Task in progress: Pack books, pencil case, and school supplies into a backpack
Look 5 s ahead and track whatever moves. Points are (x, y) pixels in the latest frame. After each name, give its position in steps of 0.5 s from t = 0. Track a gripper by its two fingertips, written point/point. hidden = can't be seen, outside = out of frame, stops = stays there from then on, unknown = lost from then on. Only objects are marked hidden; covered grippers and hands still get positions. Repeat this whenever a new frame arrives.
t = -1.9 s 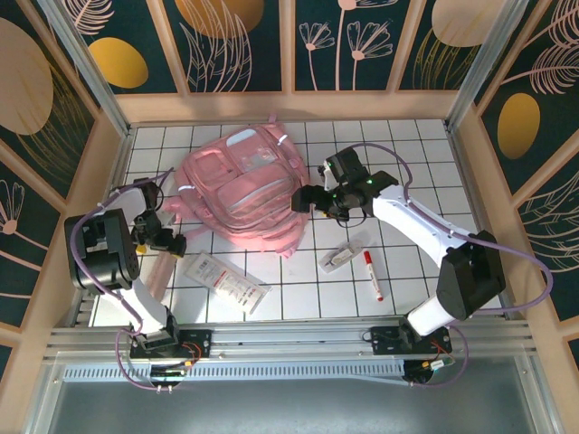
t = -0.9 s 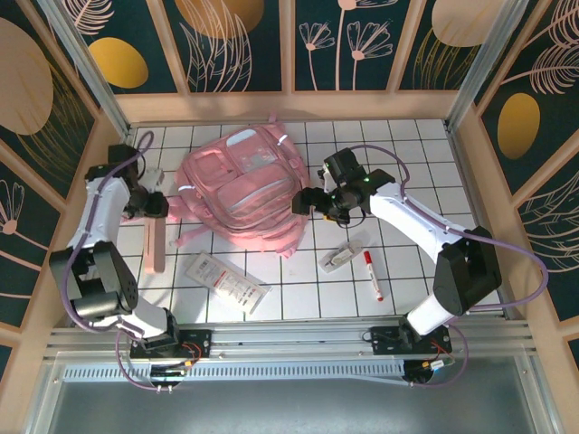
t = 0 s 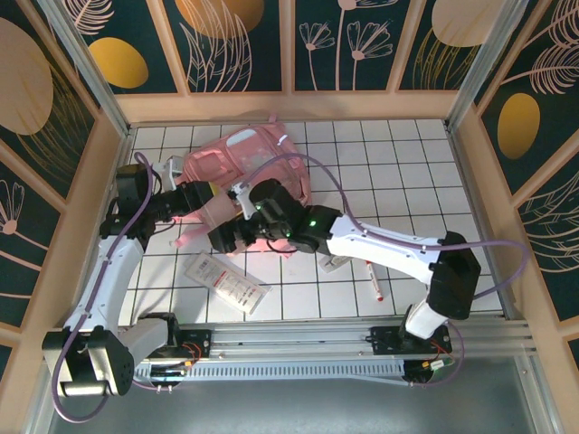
pink backpack: (243, 188) (244, 188) (245, 188) (244, 186) (239, 182) (237, 181) (237, 181) (236, 180) (253, 186) (270, 190) (274, 191)
pink pencil case: (222, 218) (264, 206) (307, 194) (336, 188) (345, 192) (331, 204) (329, 205) (334, 202) (318, 204) (293, 192) (279, 183)
robot's left gripper: (211, 190)/(215, 188) (215, 194)/(219, 191) (210, 180)/(221, 178) (274, 200)/(287, 215) (261, 192)/(272, 205) (273, 177)/(273, 177) (272, 177)/(283, 190) (264, 187)/(267, 190) (273, 147)/(274, 147) (290, 153)/(290, 153) (283, 145)/(283, 145)
robot's right gripper: (210, 233)/(235, 213) (217, 245)/(239, 227) (248, 231)/(267, 221) (330, 198)/(351, 200) (331, 206)/(351, 207) (313, 219)/(333, 220) (313, 216)/(332, 218) (316, 214)/(336, 216) (296, 225)/(315, 227) (281, 196)/(298, 207) (275, 177)/(293, 195)

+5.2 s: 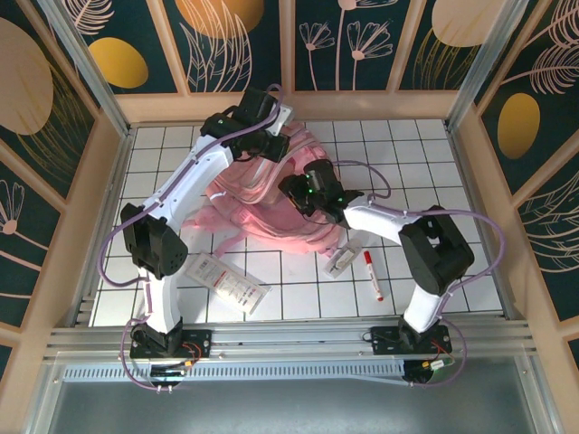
pink backpack: (273, 192) (273, 192) (272, 191) (266, 186) (265, 186) (258, 187) (248, 188) (242, 189) (240, 191) (236, 193) (232, 196)
flat clear packet with white label: (227, 283) (227, 283) (227, 283) (227, 283) (226, 283) (225, 282) (223, 280) (230, 279) (248, 282) (254, 281) (253, 283)
robot's left gripper: (283, 147)/(284, 147) (284, 146)/(284, 147) (280, 143)/(281, 143) (265, 136)/(265, 136) (265, 138)/(265, 138) (263, 146)/(263, 146) (240, 159)/(240, 159) (236, 164)/(236, 164) (234, 167)/(235, 167) (230, 173)/(230, 174) (225, 175)/(225, 175)
robot's right gripper: (279, 185)/(287, 194) (264, 186)/(265, 187) (263, 184)/(268, 190) (249, 271)/(263, 260) (233, 299)/(251, 271) (241, 288)/(256, 271) (254, 298)/(273, 275) (219, 291)/(231, 265) (245, 287)/(255, 275) (244, 290)/(258, 276) (250, 299)/(267, 274)

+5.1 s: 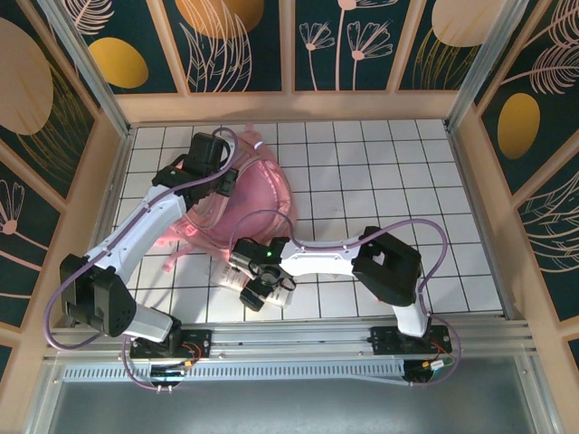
pink backpack: (231, 196) (231, 197) (231, 197) (230, 198) (227, 199) (227, 202) (228, 206) stops
flat clear packet with white label: (252, 283) (252, 283) (254, 283) (260, 284) (266, 280) (270, 252) (262, 217) (255, 215) (254, 216) (252, 217) (249, 219)
robot's left gripper: (225, 172)/(225, 172) (224, 172)/(225, 172) (223, 175)/(223, 175) (221, 174)/(222, 174) (219, 174)/(219, 174) (225, 177)/(226, 177) (228, 175)/(229, 175) (233, 174)/(234, 174) (236, 176)/(236, 176) stops
robot's right gripper: (251, 300)/(267, 274) (254, 300)/(266, 276) (257, 292)/(262, 283) (265, 293)/(269, 286) (272, 290)/(275, 285) (280, 245)/(283, 243) (231, 203)/(242, 201) (271, 216)/(286, 217) (266, 219)/(280, 218) (264, 232)/(283, 226) (262, 238)/(270, 237)

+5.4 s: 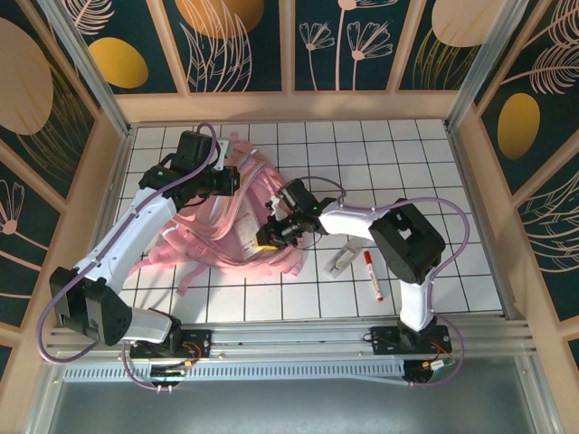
pink backpack: (232, 210) (232, 209) (232, 209) (233, 210) (233, 210) (233, 210) (233, 210) (233, 210) (233, 211) (236, 209) (251, 199)
flat clear packet with white label: (247, 220) (244, 218) (241, 214) (238, 210) (236, 208) hidden hidden hidden hidden hidden hidden
robot's left gripper: (237, 179)/(237, 179) (237, 178)/(237, 178) (236, 177)/(236, 177) (236, 178)/(236, 178) (236, 178)/(236, 178) (237, 178)/(238, 178) (236, 177)/(237, 177) (234, 180)/(243, 180) (172, 207)/(206, 199) (185, 239)/(210, 227) (216, 253)/(237, 243)
robot's right gripper: (254, 244)/(256, 245) (246, 230)/(247, 230) (222, 222)/(231, 229) (242, 228)/(252, 234) (228, 218)/(229, 219) (220, 210)/(220, 210) (219, 205)/(220, 208) (253, 208)/(265, 218) (259, 202)/(274, 201) (262, 218)/(280, 220) (281, 203)/(281, 203)

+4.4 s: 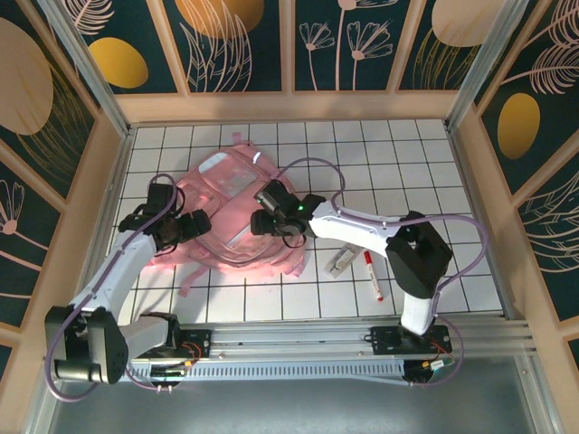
pink backpack: (233, 212) (248, 201) (262, 191) (272, 183) (275, 181) (277, 182) (279, 184) (279, 187) (280, 194) (275, 200) (280, 203)
robot's left gripper: (177, 236)/(203, 223) (207, 250)/(229, 238) (226, 229)/(248, 228) (221, 203)/(233, 223) (226, 201)/(230, 216) (229, 177)/(232, 193) (232, 190)/(233, 212) (237, 199)/(237, 199) (242, 212)/(242, 212) (249, 219)/(249, 219) (254, 221)/(254, 222)
robot's right gripper: (255, 223)/(276, 222) (277, 209)/(277, 209) (300, 174)/(300, 174) (310, 159)/(311, 159) (310, 160)/(311, 160) (312, 164)/(312, 164) (313, 166)/(313, 166) (313, 167)/(314, 168) (314, 150)/(326, 154) (306, 181)/(320, 182) (261, 228)/(274, 227)

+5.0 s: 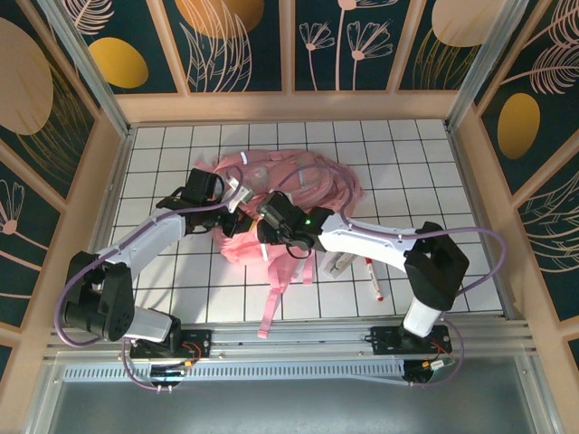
pink backpack: (280, 203) (280, 206) (280, 206) (270, 205) (261, 205) (253, 205) (247, 206) (244, 206) (242, 206) stops
robot's left gripper: (254, 221)/(254, 221) (252, 225)/(252, 225) (251, 227)/(251, 227) (243, 225)/(243, 225) (226, 216)/(229, 224) (263, 214)/(263, 247) (267, 236)/(267, 236) (257, 243)/(257, 244) (248, 227)/(247, 249) (267, 228)/(270, 250) (263, 231)/(268, 252)
robot's right gripper: (260, 229)/(274, 227) (264, 223)/(271, 222) (277, 225)/(278, 225) (313, 222)/(314, 222) (304, 230)/(304, 230) (274, 245)/(274, 245) (273, 244)/(273, 244) (325, 222)/(325, 222) (303, 227)/(311, 224) (295, 218)/(304, 208) (287, 237)/(293, 227)

